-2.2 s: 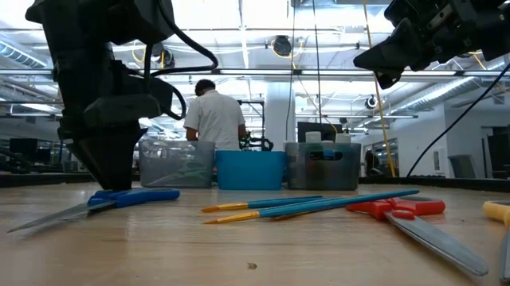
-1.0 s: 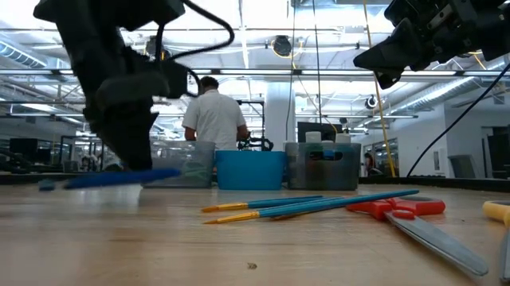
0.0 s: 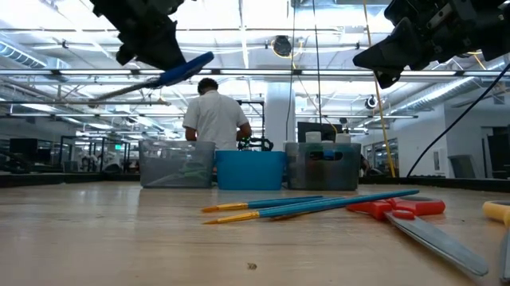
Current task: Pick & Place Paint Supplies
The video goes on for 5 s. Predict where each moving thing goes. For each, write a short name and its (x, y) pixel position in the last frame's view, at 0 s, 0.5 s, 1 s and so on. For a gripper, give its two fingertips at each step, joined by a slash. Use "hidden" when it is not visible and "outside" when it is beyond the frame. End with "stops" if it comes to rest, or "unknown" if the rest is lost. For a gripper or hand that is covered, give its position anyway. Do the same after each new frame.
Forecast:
blue-handled scissors: (163, 79) (192, 61) (186, 80) (183, 104) (188, 127) (190, 136) (188, 140) (181, 148) (176, 154) stops
robot's left gripper: (191, 77)/(192, 76) (207, 58)/(209, 57) (193, 55)/(194, 55) (196, 88)/(197, 89) (199, 107)/(201, 108) (201, 117)/(203, 118) (198, 123)/(200, 124) (199, 125)/(201, 127) (190, 139)/(191, 140) stops

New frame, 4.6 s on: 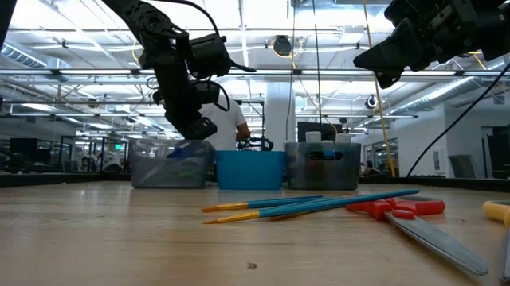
blue-handled scissors: (175, 154) (178, 153) (178, 153) (178, 153) (178, 153) (178, 153) (177, 153) (176, 154) (175, 155) (175, 157) (175, 168)

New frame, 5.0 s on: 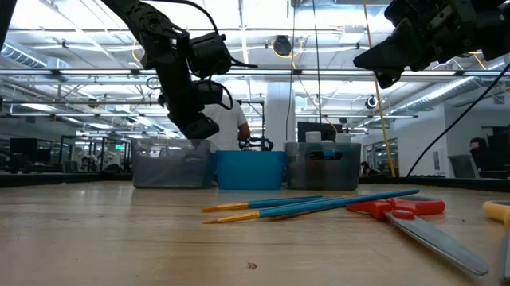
yellow-handled scissors: (504, 226) (504, 226) (504, 226) (504, 226) (503, 199) (502, 154) (501, 108) (437, 96) (357, 92) (308, 89) (304, 88)
red-handled scissors: (413, 222) (413, 222) (413, 222) (413, 222) (405, 221) (392, 219) (379, 217) stops
pointed blue paintbrush: (309, 207) (309, 207) (309, 207) (309, 207) (306, 207) (301, 207) (296, 207) stops
robot's left gripper: (193, 138)/(199, 145) (201, 98)/(211, 100) (213, 97)/(224, 94) (224, 104)/(235, 101) (224, 107)/(236, 104) (225, 107)/(237, 104) (228, 104)/(240, 100) (241, 100)/(254, 90) (263, 74)/(274, 57) (294, 76)/(302, 55) (290, 91)/(298, 71)
robot's right gripper: (350, 76)/(350, 76) (350, 68)/(349, 70) (439, 106)/(403, 120) (508, 233)/(464, 226) (495, 257)/(473, 251) (487, 253)/(483, 252) (482, 164)/(479, 164) (395, 119)/(394, 118) (335, 93)/(335, 92) (327, 100)/(327, 98) (322, 93)/(322, 92)

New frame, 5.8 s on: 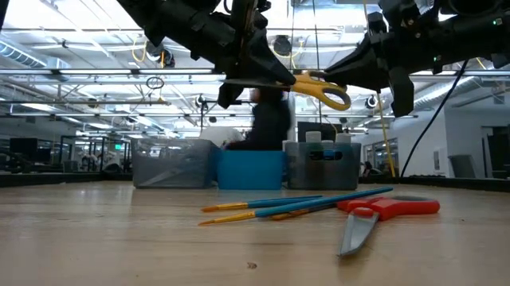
yellow-handled scissors: (298, 87) (252, 98) (206, 108) (186, 123) (183, 139) (182, 147) (182, 147) (184, 152) (184, 160) stops
robot's left gripper: (292, 85)/(294, 82) (256, 52)/(257, 51) (188, 95)/(190, 94) (183, 134)/(185, 133) (191, 140)/(193, 140) (188, 148)/(192, 147) (187, 148)/(193, 147) (187, 149)/(195, 147) (185, 135)/(200, 132) (188, 95)/(202, 86) (191, 86)/(203, 74)
robot's right gripper: (321, 90)/(321, 89) (329, 84)/(330, 80) (332, 71)/(334, 66) (329, 68)/(330, 63) stops

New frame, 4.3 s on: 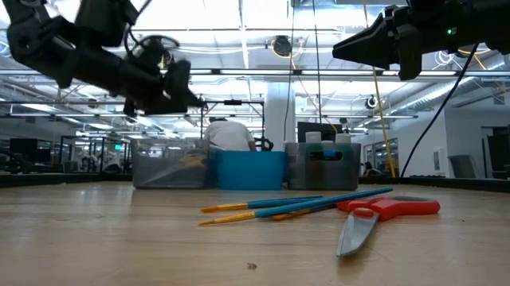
red-handled scissors: (376, 216) (376, 216) (376, 216) (376, 216) (378, 216) (394, 216) (405, 216) (421, 216) stops
pointed blue paintbrush: (295, 207) (295, 207) (295, 207) (294, 207) (293, 209) (320, 218) (337, 222) stops
robot's left gripper: (188, 109)/(202, 103) (188, 86)/(201, 76) (193, 86)/(204, 73) (192, 88)/(204, 76) (195, 90)/(206, 78) (195, 92)/(206, 80) (195, 93)/(206, 81) (194, 95)/(205, 83) stops
robot's right gripper: (329, 68)/(330, 64) (329, 68)/(330, 64) (332, 46)/(326, 49) (331, 134)/(304, 133) (333, 218)/(316, 209) (342, 225)/(333, 221) (342, 225)/(333, 221) (324, 158)/(305, 154) (290, 192)/(277, 184) (244, 164)/(234, 162) (234, 242)/(225, 233)

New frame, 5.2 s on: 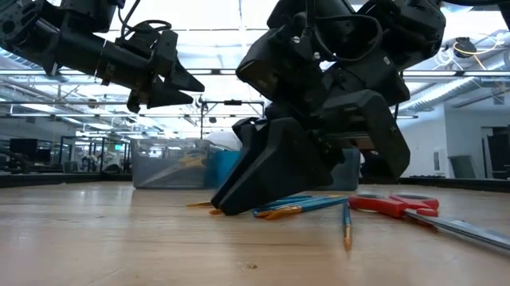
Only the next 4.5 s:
pointed blue paintbrush: (347, 223) (324, 225) (299, 226) stops
blue paintbrush: (273, 206) (285, 202) (279, 157) (297, 74) (304, 30) (303, 34) (297, 41) (277, 61) (253, 93) (252, 125)
robot's left gripper: (193, 98)/(205, 87) (193, 99)/(205, 87) (193, 99)/(205, 87) (199, 97)/(208, 83) (254, 61)/(258, 46) (304, 28)/(312, 11) (310, 11)/(310, 8) (283, 37)/(283, 36) (254, 103)/(255, 103) (259, 117)/(260, 116)
robot's right gripper: (243, 251)/(236, 244) (245, 253)/(244, 253) (227, 179)/(227, 179) outside outside outside outside (287, 3)/(284, 9) outside outside

